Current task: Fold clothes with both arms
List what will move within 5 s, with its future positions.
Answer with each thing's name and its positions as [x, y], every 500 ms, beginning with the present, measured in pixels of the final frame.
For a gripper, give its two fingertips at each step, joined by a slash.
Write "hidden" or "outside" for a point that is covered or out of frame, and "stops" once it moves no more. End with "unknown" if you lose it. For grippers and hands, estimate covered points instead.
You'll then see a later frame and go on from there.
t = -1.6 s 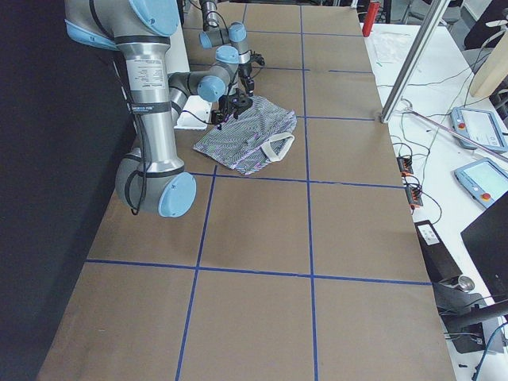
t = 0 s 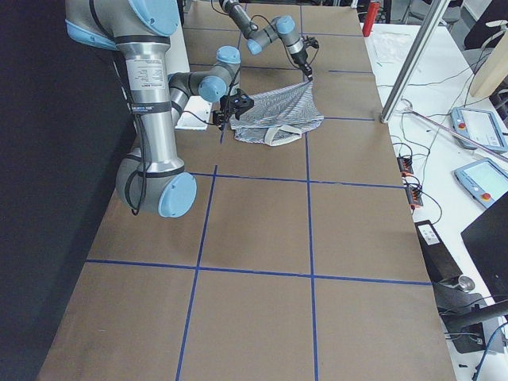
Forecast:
striped shirt with white collar: [279, 115] [285, 113] [291, 110] [297, 107] stops
robot's left gripper: [312, 81]/[312, 82] [343, 81]/[343, 82] [336, 75]/[337, 76] [318, 65]/[319, 66] [314, 65]/[316, 66] stops
robot's right gripper: [237, 120]/[222, 130] [241, 120]/[226, 130] [259, 110]/[246, 121] [265, 99]/[258, 111] [264, 92]/[261, 102] [262, 95]/[261, 103] [259, 99]/[259, 105] [256, 100]/[256, 105] [254, 101]/[255, 105] [256, 103]/[256, 103] [257, 105]/[257, 105]

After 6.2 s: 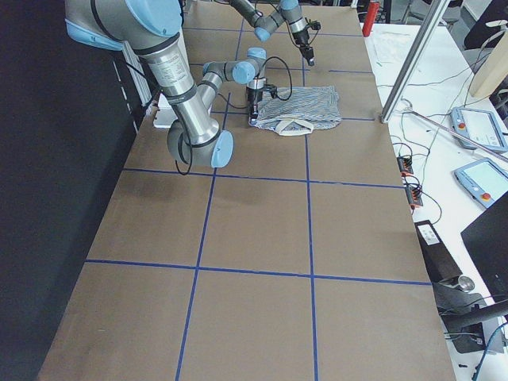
robot's right gripper: [252, 125]/[252, 125] [251, 125]/[252, 130] [261, 118]/[262, 122] [275, 111]/[275, 114] [283, 110]/[284, 114] [282, 113]/[283, 116] stops

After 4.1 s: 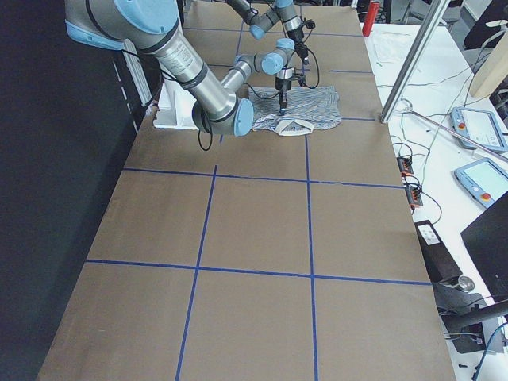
robot's right gripper: [282, 113]/[282, 115] [281, 114]/[282, 116] [281, 116]/[281, 117] [286, 116]/[286, 116] [286, 125]/[286, 125] [284, 126]/[284, 129] [280, 120]/[281, 125] [261, 117]/[257, 122] [264, 119]/[258, 124] [263, 119]/[255, 126] [263, 118]/[253, 126]

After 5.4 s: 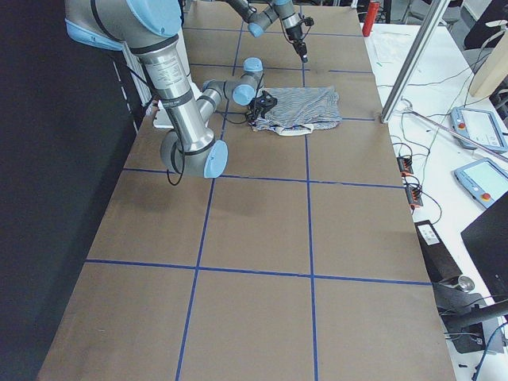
robot's left gripper: [305, 63]/[307, 64] [304, 62]/[306, 63] [302, 62]/[304, 62] [278, 75]/[281, 75] [252, 86]/[256, 87] [243, 91]/[247, 92] [241, 93]/[244, 95] [242, 94]/[244, 95] [242, 90]/[242, 90] [244, 72]/[244, 72] [272, 69]/[272, 69]
robot's right gripper: [263, 120]/[255, 126] [258, 123]/[257, 124] [255, 121]/[255, 122] [253, 121]/[252, 121] [252, 121]/[251, 122] [251, 121]/[251, 122] [251, 121]/[251, 122] [251, 121]/[251, 122] [250, 120]/[249, 121] [247, 108]/[246, 109] [273, 104]/[273, 104]

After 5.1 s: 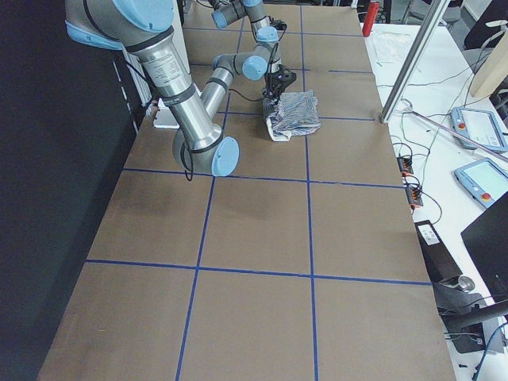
robot's left gripper: [276, 70]/[276, 70] [297, 77]/[298, 77] [321, 74]/[324, 76] [307, 79]/[309, 80] [282, 98]/[282, 98] [288, 105]/[288, 105] [323, 100]/[323, 100] [338, 87]/[338, 87] [314, 91]/[314, 91] [306, 100]/[306, 100] [323, 88]/[323, 88]
robot's right gripper: [277, 104]/[277, 104] [300, 109]/[299, 110] [330, 107]/[324, 115] [330, 103]/[321, 116] [328, 106]/[319, 120] [326, 107]/[317, 122] [323, 110]/[314, 125] [319, 113]/[310, 127] [314, 111]/[306, 125] stops

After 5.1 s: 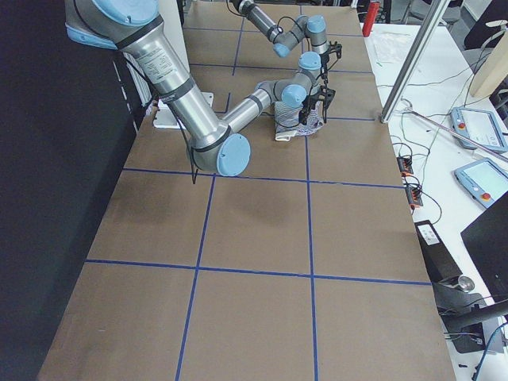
robot's left gripper: [326, 85]/[326, 85] [330, 71]/[330, 71] [323, 58]/[323, 58] [321, 56]/[321, 56] [319, 54]/[319, 54] [317, 53]/[317, 53] [318, 46]/[318, 46] [317, 19]/[317, 19] [301, 8]/[301, 8] [288, 2]/[286, 7] outside
robot's right gripper: [312, 110]/[304, 124] [303, 111]/[295, 124] [297, 113]/[296, 115] [301, 115]/[301, 115] [324, 128]/[324, 128] [347, 134]/[347, 134] [349, 144]/[349, 144] [345, 186]/[345, 186] [314, 232]/[314, 232] [291, 237]/[292, 259] [289, 233]/[292, 259]

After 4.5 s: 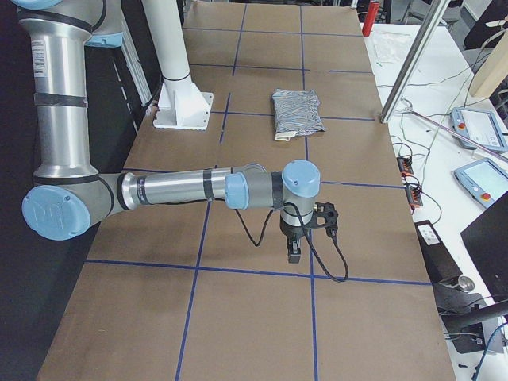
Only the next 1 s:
robot's left gripper: [287, 2]/[286, 6] outside outside

